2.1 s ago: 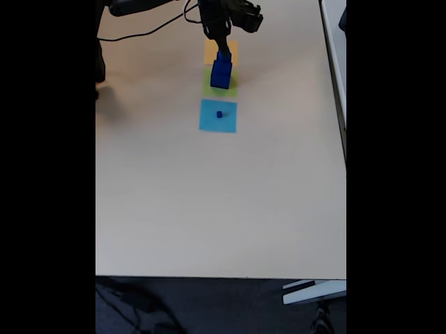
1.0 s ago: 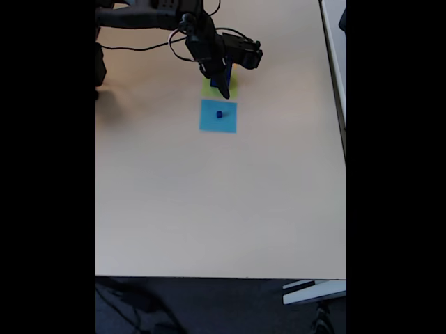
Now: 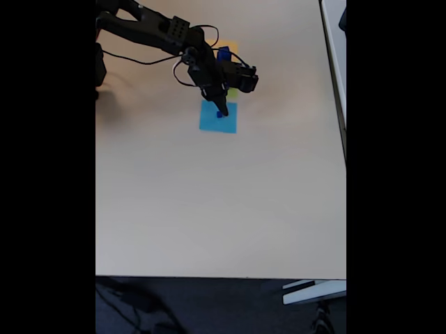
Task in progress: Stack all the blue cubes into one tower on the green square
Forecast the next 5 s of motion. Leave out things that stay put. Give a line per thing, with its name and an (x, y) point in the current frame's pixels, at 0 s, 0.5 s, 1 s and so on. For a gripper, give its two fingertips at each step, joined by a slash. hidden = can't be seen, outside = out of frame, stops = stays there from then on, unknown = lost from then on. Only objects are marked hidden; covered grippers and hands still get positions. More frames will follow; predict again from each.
gripper: (227, 104)/(228, 113) (225, 107)/(226, 115) (224, 110)/(225, 117) (222, 110)/(222, 112) (220, 111)/(220, 112) (220, 101)/(220, 102) (232, 74)/(232, 75) (233, 52)/(234, 54) (233, 49)/(234, 51) (232, 44)/(233, 45) (231, 44)/(231, 46)

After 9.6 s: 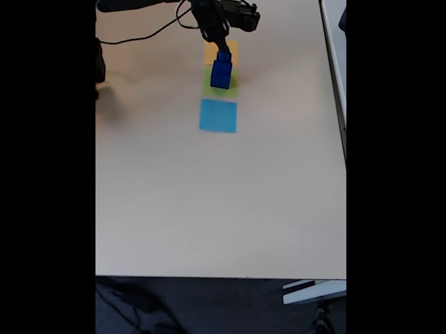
gripper: (227, 48)/(227, 50) (227, 49)/(227, 51) (227, 49)/(227, 51) (226, 47)/(227, 49) (226, 47)/(227, 49) (226, 48)/(227, 49) (228, 47)/(228, 49) (228, 47)/(229, 50) (230, 45)/(232, 49) (238, 40)/(241, 46) (249, 25)/(249, 25)

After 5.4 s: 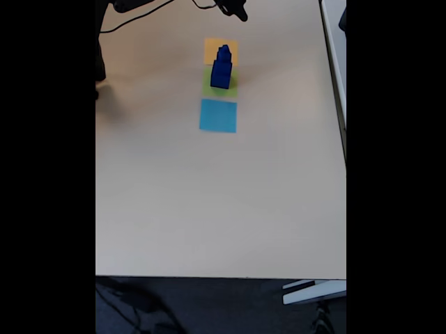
gripper: (247, 19)/(247, 19) (238, 28)/(238, 29) (235, 33)/(235, 33) (232, 40)/(232, 40) (231, 40)/(231, 40) (229, 44)/(229, 44) (229, 47)/(229, 47) (235, 40)/(235, 40) (244, 30)/(244, 30) (247, 50)/(247, 50) (239, 57)/(239, 57)

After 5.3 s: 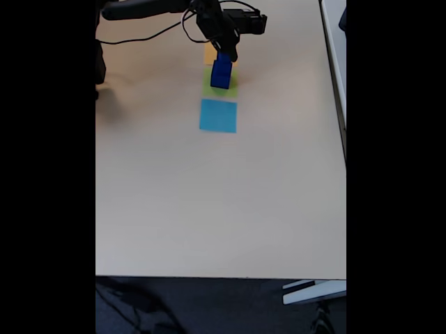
gripper: (235, 60)/(235, 60) (230, 60)/(230, 60) (225, 63)/(225, 63) (225, 61)/(225, 61) (225, 59)/(225, 59) (225, 57)/(225, 57) (225, 58)/(225, 58) (221, 55)/(221, 55) (218, 40)/(218, 40) (215, 33)/(215, 33) (215, 31)/(215, 31)

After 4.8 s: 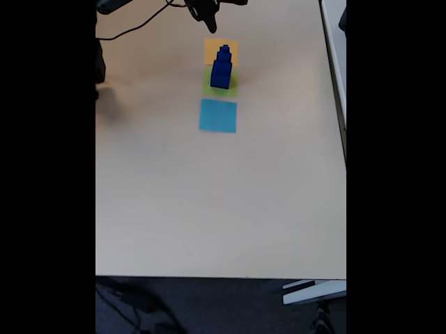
gripper: (215, 31)/(215, 31) (217, 27)/(217, 27) (223, 25)/(223, 25) (225, 25)/(225, 25) (198, 21)/(198, 21) (166, 34)/(166, 34) (174, 57)/(174, 57) (168, 74)/(168, 74) (159, 83)/(159, 83) stops

